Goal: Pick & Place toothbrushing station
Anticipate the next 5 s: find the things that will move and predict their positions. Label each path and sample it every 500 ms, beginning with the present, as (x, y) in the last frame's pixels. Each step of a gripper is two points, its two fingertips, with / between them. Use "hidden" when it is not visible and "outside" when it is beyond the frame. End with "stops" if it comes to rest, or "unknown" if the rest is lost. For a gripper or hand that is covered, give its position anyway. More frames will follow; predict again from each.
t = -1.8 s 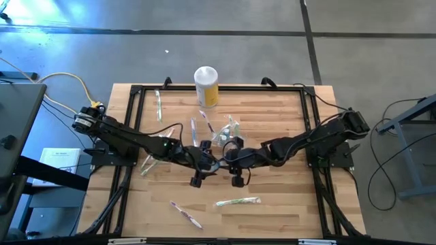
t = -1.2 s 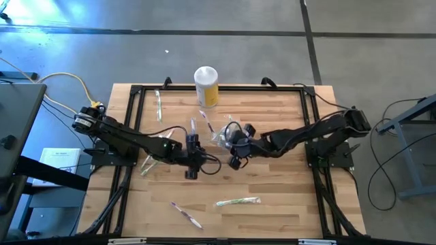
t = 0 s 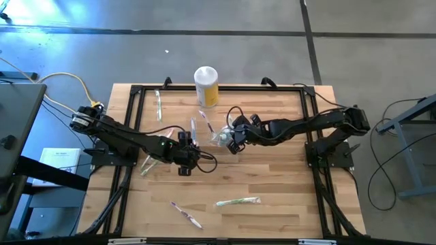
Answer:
robot's left gripper: (195, 146)/(195, 158) (194, 146)/(195, 158) (192, 146)/(194, 158) (192, 146)/(194, 158) (192, 146)/(194, 158) (192, 146)/(193, 158) (192, 146)/(193, 158) (190, 148)/(191, 160) (185, 153)/(186, 165) (186, 167)/(188, 178) (192, 174)/(193, 187)
robot's right gripper: (231, 132)/(233, 129) (229, 133)/(232, 130) (230, 132)/(233, 130) (230, 132)/(233, 130) (229, 133)/(233, 131) (228, 136)/(233, 134) (227, 137)/(233, 134) (230, 136)/(233, 133) (237, 174)/(238, 171) (239, 193)/(238, 186) (240, 204)/(236, 192)

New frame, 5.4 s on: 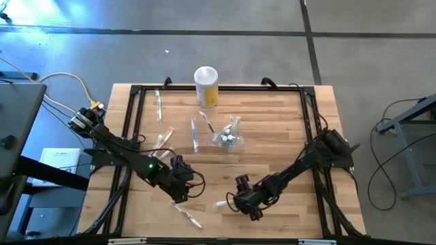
wrapped green toothbrush: (238, 201) (238, 201) (244, 186) (250, 169) (252, 148) (244, 134) (237, 130) (238, 133) stops
robot's left gripper: (192, 173)/(194, 186) (192, 174)/(194, 186) (192, 174)/(194, 187) (194, 175)/(195, 188) (197, 164)/(198, 177) (198, 149)/(198, 160) (199, 144)/(199, 156) (199, 143)/(200, 155) (200, 143)/(201, 155) (213, 138)/(214, 151) (227, 125)/(228, 138)
robot's right gripper: (241, 204)/(237, 194) (241, 196)/(240, 191) (249, 187)/(249, 186) (255, 167)/(255, 166) (249, 154)/(249, 154) (247, 135)/(247, 135) (238, 130)/(238, 130) (240, 134)/(240, 134) (242, 134)/(242, 134) (241, 133)/(241, 133) (241, 139)/(241, 139)

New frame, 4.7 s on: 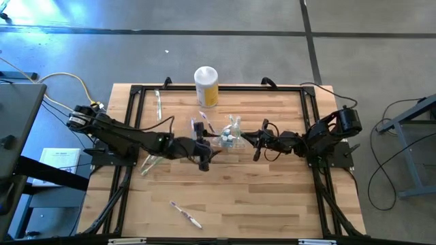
robot's left gripper: (220, 135)/(222, 148) (231, 124)/(231, 137) (236, 128)/(235, 141) (239, 127)/(239, 140) (240, 132)/(240, 134) (239, 134)/(239, 135) (239, 136)/(239, 136) (241, 134)/(241, 136) (241, 131)/(240, 140) (240, 124)/(240, 136) (183, 135)/(184, 146)
robot's right gripper: (241, 134)/(241, 134) (241, 140)/(241, 140) (241, 140)/(241, 139) (240, 140)/(240, 140) (240, 141)/(240, 140) (240, 142)/(241, 138) (241, 139)/(245, 130) (244, 141)/(248, 132) (244, 143)/(247, 133) (244, 145)/(248, 135) (244, 146)/(247, 136)

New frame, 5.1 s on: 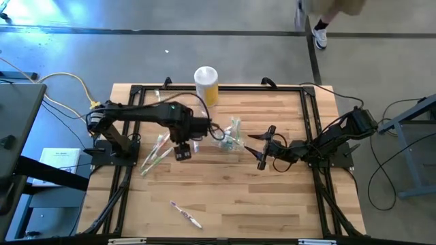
purple and white toothbrush: (187, 215) (187, 215) (187, 215) (187, 215) (187, 215) (187, 215) (187, 210) (193, 190) (206, 172) (219, 168) (226, 163)
robot's left gripper: (180, 138)/(182, 149) (167, 161)/(167, 172) (177, 187)/(174, 199) (183, 196)/(180, 208) (185, 201)/(182, 213) (183, 201)/(180, 212) (179, 200)/(177, 205) (178, 179)/(178, 179) (207, 164)/(207, 164) (216, 160)/(216, 160) (223, 156)/(223, 156)
robot's right gripper: (244, 146)/(247, 136) (244, 146)/(247, 136) (244, 150)/(246, 140) (244, 158)/(244, 147) (245, 164)/(244, 153) (247, 171)/(245, 161) (248, 173)/(245, 163) (249, 176)/(246, 166) (239, 183)/(235, 174) (231, 177)/(229, 168) (231, 175)/(229, 166)

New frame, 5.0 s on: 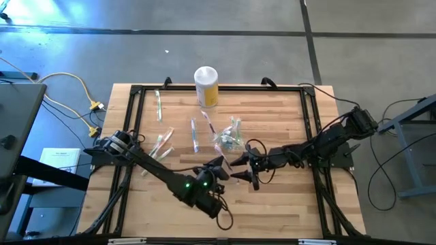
purple and white toothbrush: (226, 163) (228, 164) (230, 163) (231, 162) (232, 166) (231, 166) (231, 163) (231, 163) (229, 161) (223, 155) (217, 141)
robot's left gripper: (223, 156)/(223, 156) (226, 158)/(226, 158) (227, 162)/(226, 162) (214, 162)/(211, 167) (217, 162)/(215, 172) (223, 157)/(222, 167) (225, 157)/(224, 167) (233, 156)/(232, 166) (233, 158)/(233, 163) (232, 160)/(232, 160) (218, 136)/(218, 136)
robot's right gripper: (231, 175)/(229, 166) (230, 169)/(230, 166) (230, 168)/(230, 167) (230, 162)/(230, 162) (231, 167)/(231, 166) (231, 167)/(231, 166) (230, 164)/(230, 163) (230, 163)/(230, 162) (230, 163)/(230, 163) (230, 168)/(230, 159) (236, 161)/(240, 149)

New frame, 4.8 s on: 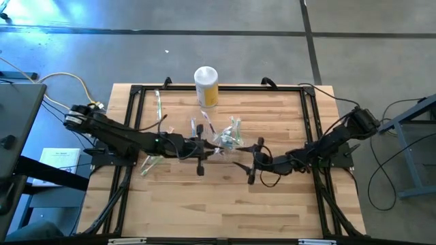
purple and white toothbrush: (220, 151) (213, 125) (213, 126) (214, 130) (214, 133) (213, 134) stops
robot's left gripper: (224, 150)/(224, 150) (215, 118)/(215, 118) (216, 120)/(216, 120) (214, 124)/(214, 125) (217, 127)/(218, 129) (216, 126)/(217, 132) (220, 121)/(221, 129) (210, 123)/(209, 132) (175, 137)/(174, 145) (155, 150)/(158, 157) (149, 163)/(153, 170)
robot's right gripper: (233, 163)/(236, 151) (238, 164)/(242, 153) (241, 171)/(245, 159) (243, 177)/(247, 165) (243, 177)/(246, 165) (243, 177)/(246, 165) (243, 177)/(246, 164) (243, 177)/(246, 165) (243, 176)/(247, 164) (243, 176)/(246, 164) (237, 169)/(239, 157)

